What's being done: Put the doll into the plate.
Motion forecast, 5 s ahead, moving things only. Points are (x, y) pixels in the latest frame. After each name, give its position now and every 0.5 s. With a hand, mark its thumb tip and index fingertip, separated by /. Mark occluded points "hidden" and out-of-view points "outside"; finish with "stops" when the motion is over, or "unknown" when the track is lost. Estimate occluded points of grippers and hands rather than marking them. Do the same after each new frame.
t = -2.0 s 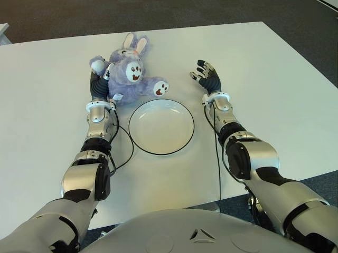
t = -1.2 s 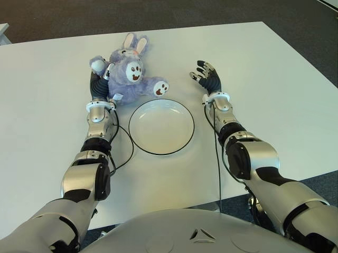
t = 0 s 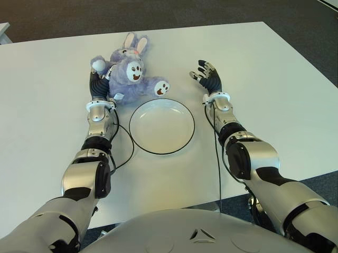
purple plush bunny doll: (130, 73) (130, 73) (126, 70) (123, 68) (122, 67) stops
left robot hand: (114, 66)/(102, 60) (111, 67)/(102, 60) (106, 67)/(97, 61) (104, 68)/(97, 62) (104, 69)/(97, 63) (104, 69)/(97, 63) (103, 69)/(96, 63) stops

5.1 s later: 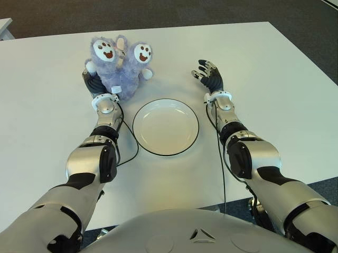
purple plush bunny doll: (120, 66) (119, 66) (120, 65) (120, 64) (118, 62) (118, 60) (118, 57) (119, 56) (121, 55) (122, 54) (124, 54)
left robot hand: (101, 67)/(93, 62) (101, 66)/(93, 61) (99, 62)/(91, 56) (96, 57)/(90, 50) (95, 53)/(88, 45) (96, 51)/(89, 41) (96, 48)/(88, 37) (97, 45)/(89, 33) (99, 43)/(90, 30) (99, 41)/(90, 27) (100, 41)/(91, 25)

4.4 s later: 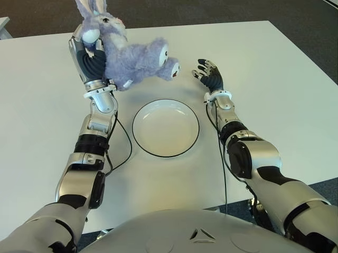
purple plush bunny doll: (122, 54) (124, 54) (126, 55) (130, 57) (135, 60) (144, 64) (154, 70) (160, 71) (160, 71) (162, 72) (165, 74)
left robot hand: (99, 41)/(90, 27) (100, 41)/(91, 25) (102, 41)/(92, 24) (107, 44)/(97, 25) (114, 48)/(104, 27) (123, 52)/(114, 29) (134, 57)/(127, 35) (140, 58)/(135, 33) (141, 59)/(137, 35) (143, 60)/(140, 36) (146, 61)/(143, 37)

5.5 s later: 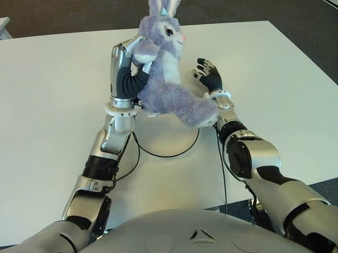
purple plush bunny doll: (167, 76) (170, 79) (171, 80) (171, 82) (171, 83) (170, 83) stops
left robot hand: (149, 62)/(146, 38) (150, 65)/(146, 42) (150, 68)/(146, 45) (149, 70)/(147, 48) (149, 72)/(147, 50) (149, 71)/(146, 49) (148, 70)/(145, 49) (148, 70)/(144, 50) (148, 70)/(144, 51) stops

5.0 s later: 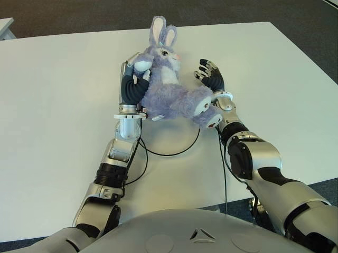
purple plush bunny doll: (168, 84) (170, 85) (171, 85) (173, 86) (173, 85) (175, 86) (175, 87) (176, 88) stops
left robot hand: (148, 71)/(144, 53) (149, 71)/(145, 54) (151, 72)/(146, 54) (152, 74)/(148, 54) (153, 74)/(148, 54) (154, 75)/(149, 55) (154, 75)/(149, 55) (155, 76)/(149, 57) (154, 76)/(150, 58) (152, 75)/(153, 61) (151, 75)/(155, 62)

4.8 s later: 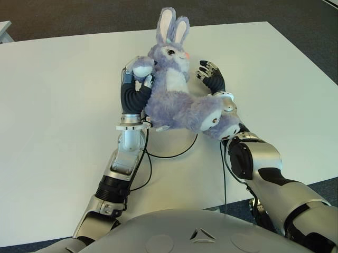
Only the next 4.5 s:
purple plush bunny doll: (177, 89) (177, 89) (175, 89) (174, 88) (173, 88) stops
left robot hand: (151, 75)/(155, 62) (150, 74)/(155, 62) (149, 73)/(153, 61) (148, 73)/(152, 61) (148, 73)/(151, 61) (146, 72)/(150, 62) stops

